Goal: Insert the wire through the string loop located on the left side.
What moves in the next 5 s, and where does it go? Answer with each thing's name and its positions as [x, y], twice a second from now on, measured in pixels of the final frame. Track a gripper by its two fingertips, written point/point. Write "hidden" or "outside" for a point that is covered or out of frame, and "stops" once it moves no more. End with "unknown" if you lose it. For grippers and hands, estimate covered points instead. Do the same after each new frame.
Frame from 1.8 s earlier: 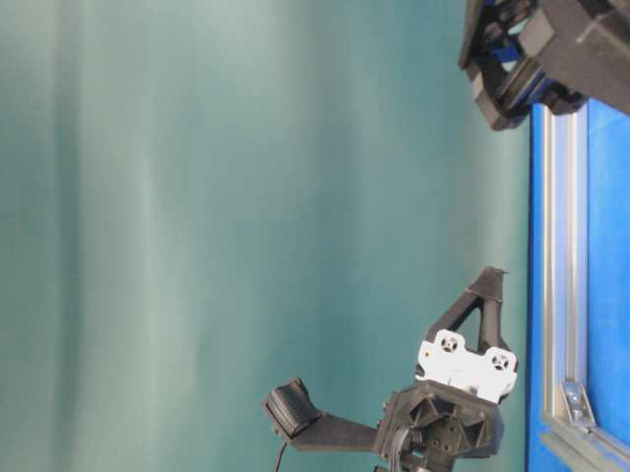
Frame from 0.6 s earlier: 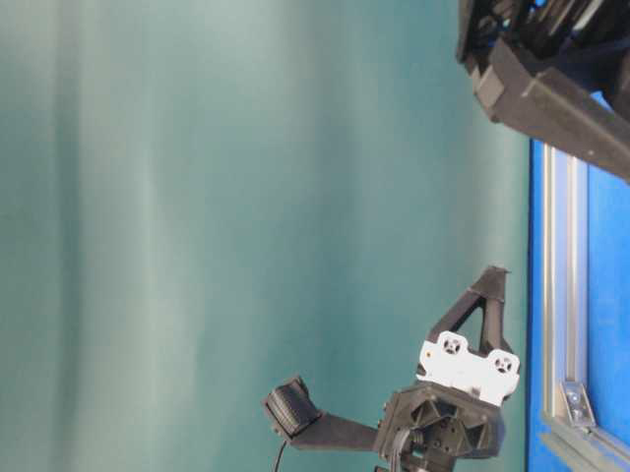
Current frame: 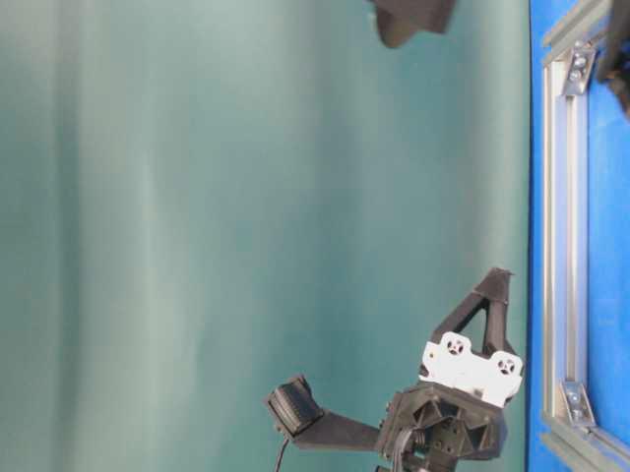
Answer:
left gripper: [500, 268]/[509, 271] [505, 271]/[514, 275] [512, 275]/[520, 279] [513, 276]/[522, 280] [513, 276]/[522, 280] [515, 278]/[524, 282] stops

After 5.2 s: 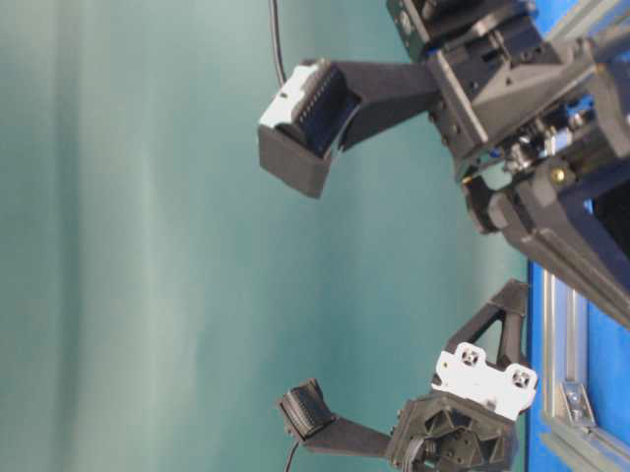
left gripper: [518, 280]/[527, 284] [518, 280]/[527, 284] [518, 280]/[527, 284] [518, 280]/[527, 284] [518, 280]/[527, 284] [518, 280]/[527, 284] [518, 280]/[527, 284] [518, 280]/[527, 284] [521, 336]/[530, 341] [525, 392]/[534, 397] outside

